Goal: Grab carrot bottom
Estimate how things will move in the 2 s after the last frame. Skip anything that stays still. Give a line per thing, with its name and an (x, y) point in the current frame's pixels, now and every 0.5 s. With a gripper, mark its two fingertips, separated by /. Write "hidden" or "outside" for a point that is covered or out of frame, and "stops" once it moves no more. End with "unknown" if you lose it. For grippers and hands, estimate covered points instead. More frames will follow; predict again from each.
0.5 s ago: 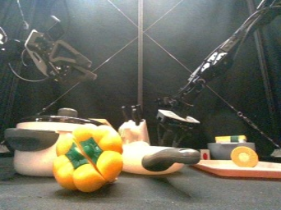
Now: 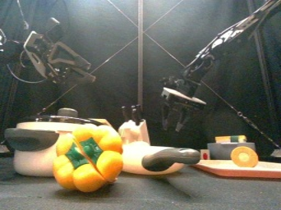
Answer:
right gripper: (165, 130)/(177, 131) (186, 123)/(196, 125) (218, 131)/(223, 132) (231, 140)/(241, 140) (242, 158)/(259, 165)

